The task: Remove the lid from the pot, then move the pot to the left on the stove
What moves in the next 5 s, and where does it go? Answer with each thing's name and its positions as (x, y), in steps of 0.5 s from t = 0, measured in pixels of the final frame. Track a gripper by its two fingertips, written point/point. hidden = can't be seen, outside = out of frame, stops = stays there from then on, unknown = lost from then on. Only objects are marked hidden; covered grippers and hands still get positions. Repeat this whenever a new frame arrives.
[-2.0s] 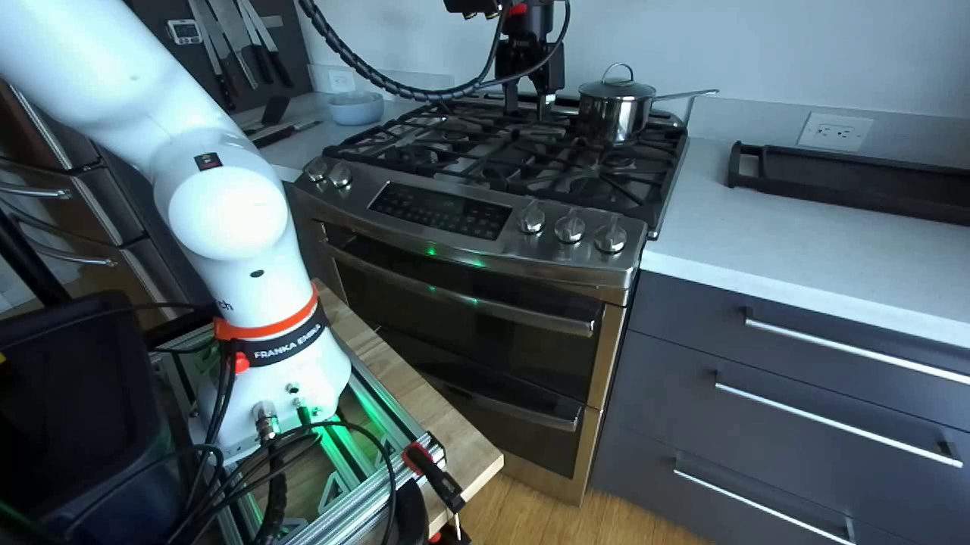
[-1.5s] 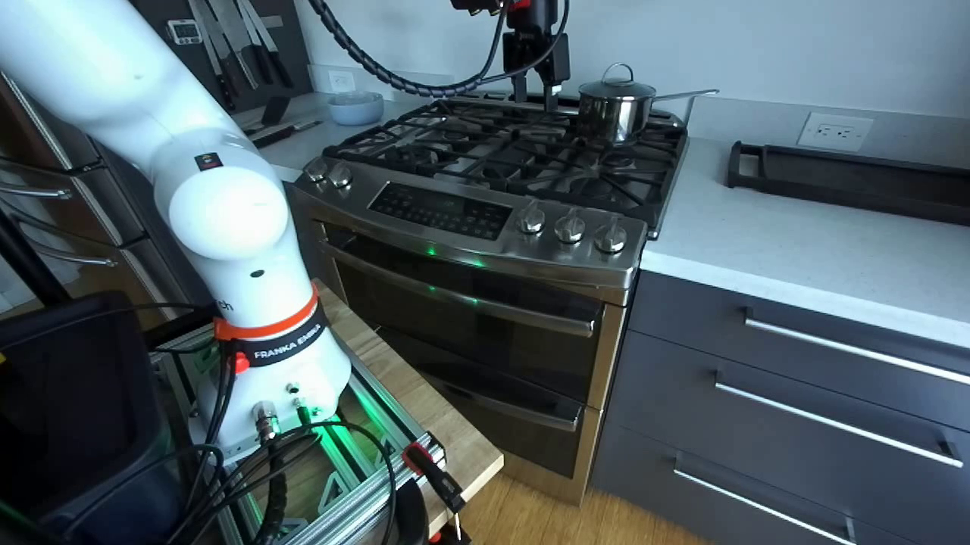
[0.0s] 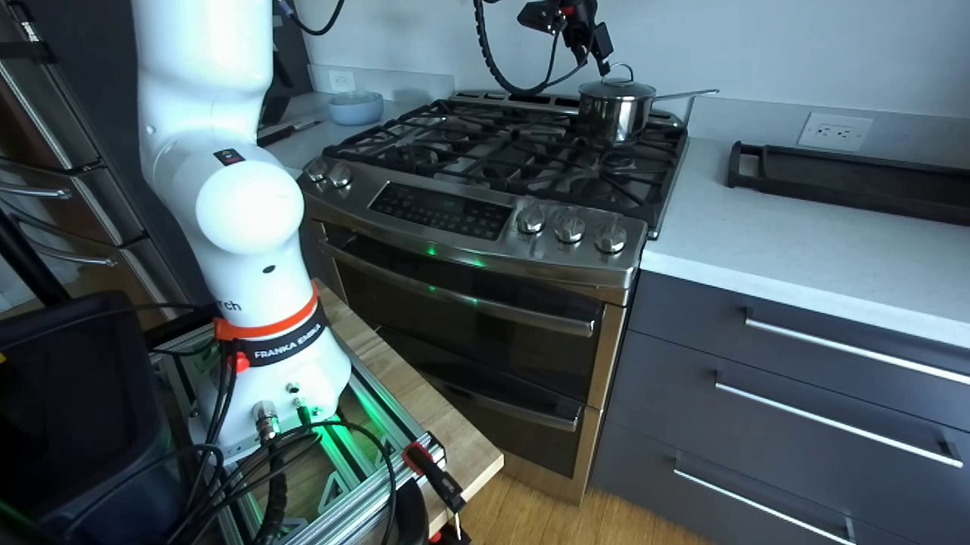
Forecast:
glass pot lid with metal handle: (617, 86) (617, 86) (617, 86) (617, 86) (617, 86) (617, 80) (617, 68) (617, 56) (608, 56) (615, 68) (605, 94)
gripper: (606, 73)/(585, 66) (609, 72)/(588, 65) (621, 66)/(599, 59) (625, 74)/(608, 69) (625, 71)/(621, 70) (625, 70)/(621, 68) (630, 50)/(626, 48) (627, 35)/(623, 34) (616, 34)/(613, 33) (626, 48)/(623, 46) (614, 77)/(611, 75)

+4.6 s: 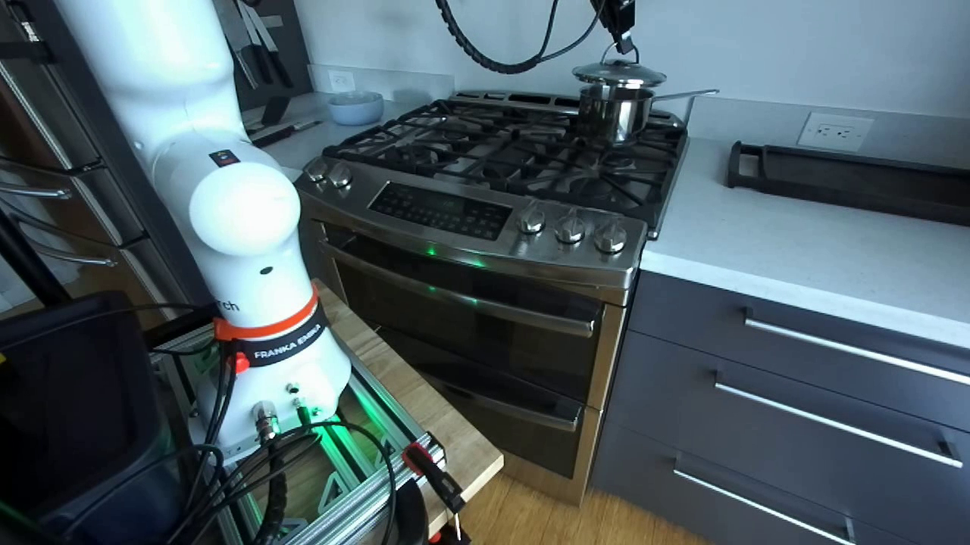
glass pot lid with metal handle: (618, 71) (602, 100) (591, 120) (590, 142) (583, 156) (580, 163) stops
gripper: (628, 51)/(625, 50) (610, 82)/(607, 81) (595, 97)/(593, 95) (598, 126)/(597, 123) (587, 140)/(587, 136) (584, 148)/(583, 145) (583, 150)/(582, 147) (585, 152)/(583, 141) (592, 116)/(581, 98) (589, 92)/(567, 78) (599, 82)/(569, 73)

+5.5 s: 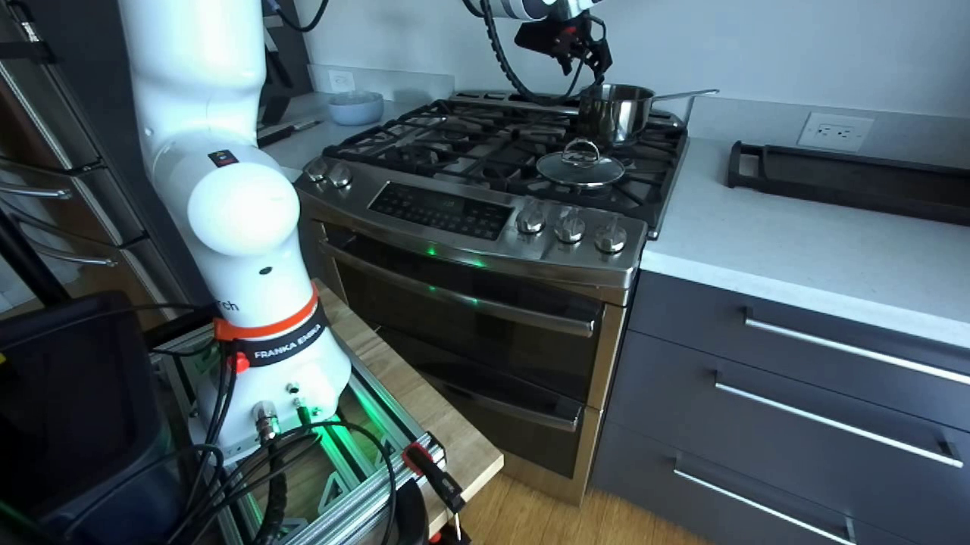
stainless steel pot: (617, 114) (617, 114) (617, 114) (617, 114) (616, 113) (608, 112) (600, 111) (589, 110) (577, 109) (567, 108) (561, 107)
gripper: (599, 82)/(569, 74) (591, 89)/(558, 84) (597, 90)/(562, 89) (590, 97)/(572, 97) (583, 97)/(580, 97) (581, 97)/(578, 97) (568, 94)/(565, 94) (560, 94)/(557, 93) (549, 91)/(547, 91) (538, 91)/(535, 90) (534, 90)/(532, 89)

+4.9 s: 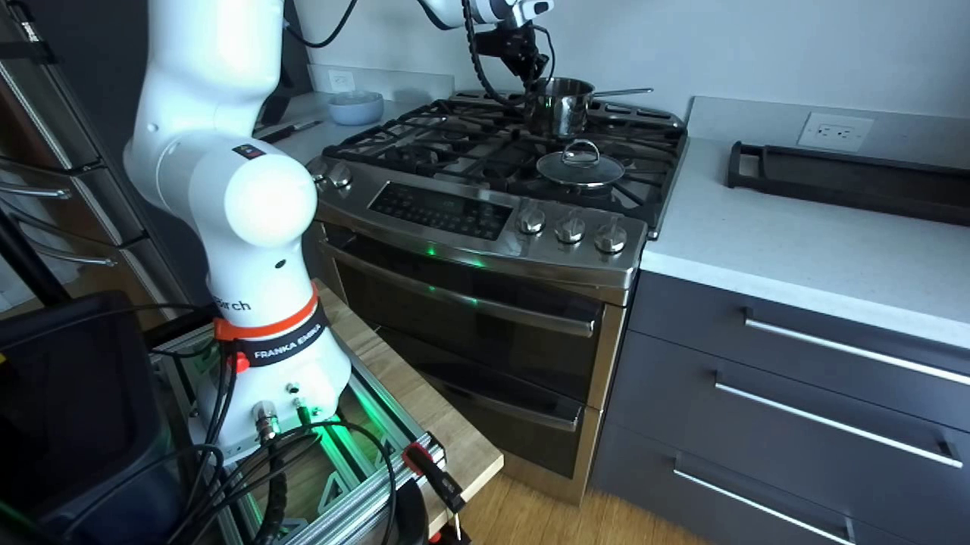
stainless steel pot: (561, 107) (560, 107) (552, 104) (530, 101) (518, 101) (505, 101) (498, 99) (490, 97) (487, 97) stops
gripper: (534, 90)/(532, 89) (534, 89)/(532, 89) (526, 84)/(524, 83) (504, 83)/(502, 83) (488, 91)/(486, 91) (480, 88)/(477, 88) (472, 85)/(469, 85) (464, 83)/(462, 83) stops

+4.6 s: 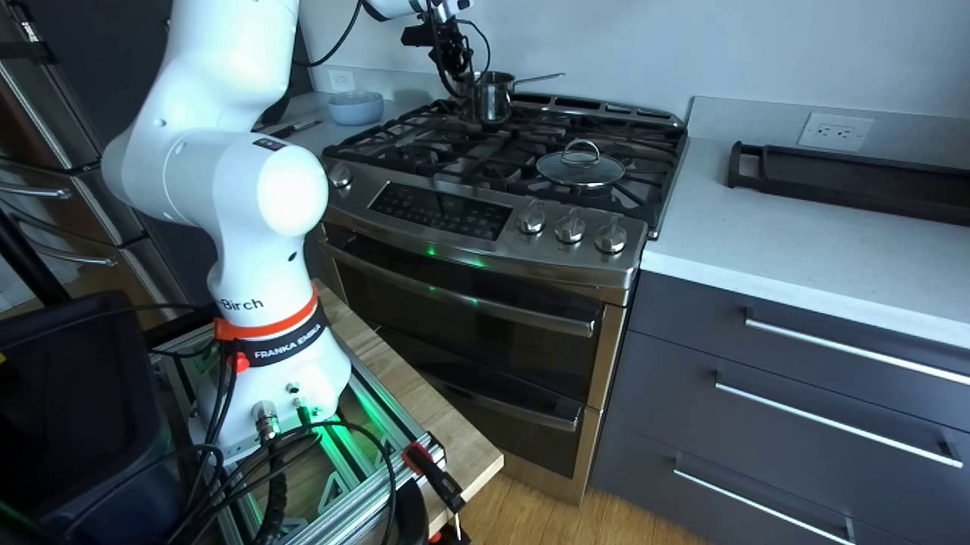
gripper: (462, 83)/(459, 83) (456, 83)/(453, 83) (449, 83)/(446, 83) (448, 84)/(445, 84) (448, 91)/(439, 90) (455, 83)/(432, 80) (460, 65)/(434, 63) (464, 71)/(445, 71) (459, 81)/(455, 81) (448, 80)/(448, 80) (445, 81)/(445, 81)

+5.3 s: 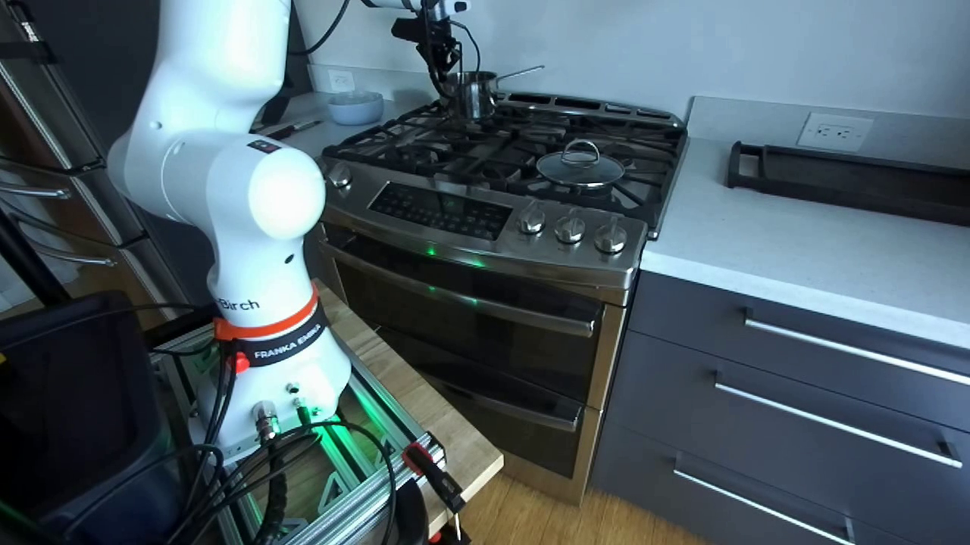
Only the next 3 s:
gripper: (444, 81)/(444, 81) (429, 80)/(429, 80) (445, 79)/(434, 76) (458, 55)/(429, 56) (453, 30)/(418, 34) (442, 6)/(404, 13) outside/(400, 7)

